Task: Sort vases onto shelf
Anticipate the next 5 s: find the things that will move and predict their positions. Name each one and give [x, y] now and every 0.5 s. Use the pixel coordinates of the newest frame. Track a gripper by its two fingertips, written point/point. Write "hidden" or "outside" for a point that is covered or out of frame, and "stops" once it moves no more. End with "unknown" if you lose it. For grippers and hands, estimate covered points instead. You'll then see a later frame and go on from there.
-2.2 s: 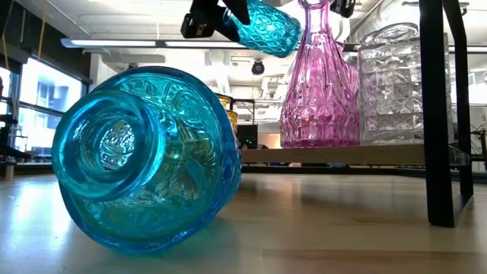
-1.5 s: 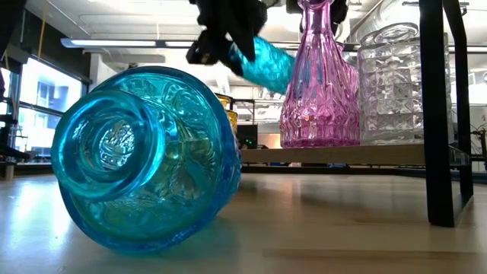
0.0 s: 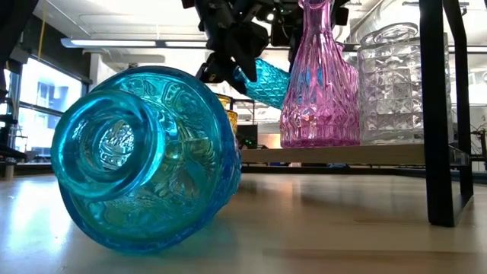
robot's left gripper: [244, 91]/[251, 82] [243, 91]/[250, 82] [239, 88]/[246, 78] [240, 82]/[247, 71] [239, 99]/[246, 88] [239, 91]/[246, 81] [231, 93]/[236, 83] [225, 93]/[227, 85] [229, 94]/[231, 86] [236, 98]/[238, 91] [241, 100]/[242, 93]
robot's right gripper: [291, 69]/[291, 69] [290, 80]/[290, 80] [296, 83]/[296, 83] [297, 82]/[297, 82] [299, 84]/[299, 84] [293, 76]/[293, 76] [294, 80]/[294, 80] [297, 83]/[297, 83] [301, 83]/[301, 83] [298, 86]/[298, 86] [319, 49]/[319, 49]

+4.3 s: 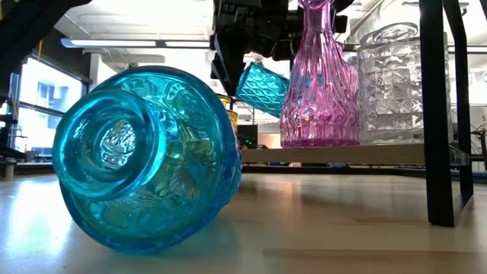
teal diamond-pattern glass vase: [264, 90] [272, 91] [275, 85] [273, 59] [270, 33] [243, 14] [183, 6] [135, 2] [97, 1] [59, 0] [95, 7]
robot's left gripper: [230, 95]/[232, 87] [239, 99]/[241, 93] [244, 98]/[243, 92] [255, 80]/[252, 78] [231, 62]/[224, 61] [222, 22]/[219, 12] outside outside outside outside outside
robot's right gripper: [297, 82]/[297, 82] [312, 75]/[312, 75] [329, 25]/[329, 25] [325, 23]/[325, 23] [325, 25]/[325, 25] [333, 29]/[333, 29] [337, 29]/[337, 29] outside outside outside outside

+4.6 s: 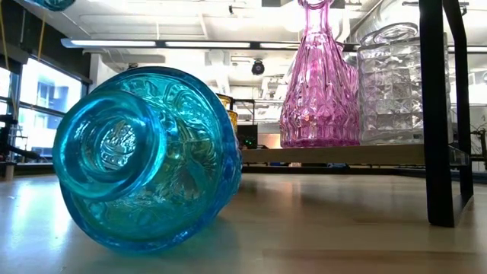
teal diamond-pattern glass vase: [52, 0] [106, 9] [160, 18] [181, 29] [180, 42] [209, 56] [204, 57] [202, 51] [199, 53] [198, 65] [202, 75]
robot's left gripper: outside outside [120, 37]/[111, 26] [127, 29]/[118, 15] [133, 60]/[128, 46] [167, 74]/[168, 63] [160, 72]/[159, 59] [150, 65]/[147, 50] [146, 62]/[144, 46] [157, 77]/[156, 62] [151, 80]/[150, 65]
robot's right gripper: outside outside outside [216, 14]/[216, 14] [232, 30]/[232, 30] [243, 46]/[243, 46] [257, 13]/[257, 13] outside [229, 47]/[229, 47] [228, 56]/[228, 56] [234, 63]/[234, 63]

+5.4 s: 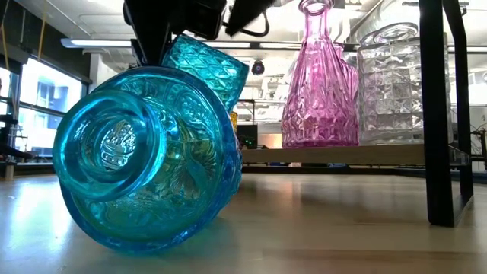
teal diamond-pattern glass vase: [201, 72] [164, 91] [182, 91] [99, 61] [2, 84] hidden hidden [34, 142] [34, 142] [34, 142] [38, 142]
robot's left gripper: [151, 80]/[150, 65] [122, 87]/[119, 75] [143, 91]/[142, 79] [72, 66]/[63, 54] outside outside outside [81, 32]/[69, 20] [62, 16]/outside [13, 39]/outside [26, 63]/outside
robot's right gripper: [230, 38]/[230, 38] [215, 46]/[215, 46] [222, 51]/[222, 51] outside outside outside outside outside outside outside outside

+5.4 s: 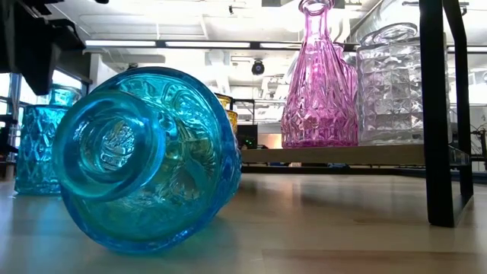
teal diamond-pattern glass vase: [56, 144] [56, 144] [56, 144] [56, 144] [56, 144] [56, 144] [60, 144] [43, 143] [38, 142] [33, 141] [105, 116]
robot's left gripper: [40, 94]/outside [44, 64]/outside [64, 62]/[5, 52] [71, 65]/[15, 57] [58, 87]/[10, 82] [70, 76]/[25, 68] [63, 90]/[16, 81] [45, 105]/outside [44, 103]/outside [23, 96]/[19, 95] [100, 64]/[98, 63]

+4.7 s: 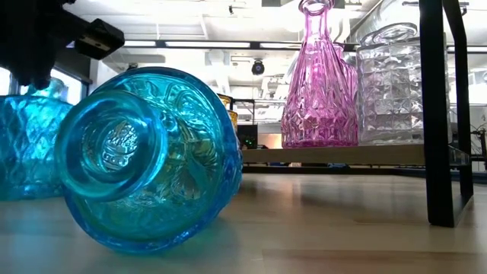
teal diamond-pattern glass vase: [32, 141] [142, 104] [181, 102] [219, 101] [245, 102] [266, 107] [266, 111] [266, 113] [267, 116] [271, 122] [275, 122]
robot's left gripper: [33, 87]/[29, 87] [129, 58]/[128, 57] [193, 60]/[192, 60] [204, 67]/[203, 67] [226, 75]/[225, 75] [253, 78]/[253, 78] [253, 84]/[253, 84] [261, 82]/[258, 82] [265, 81]/[262, 81] [272, 89]/[269, 89] [274, 89]/[271, 90]

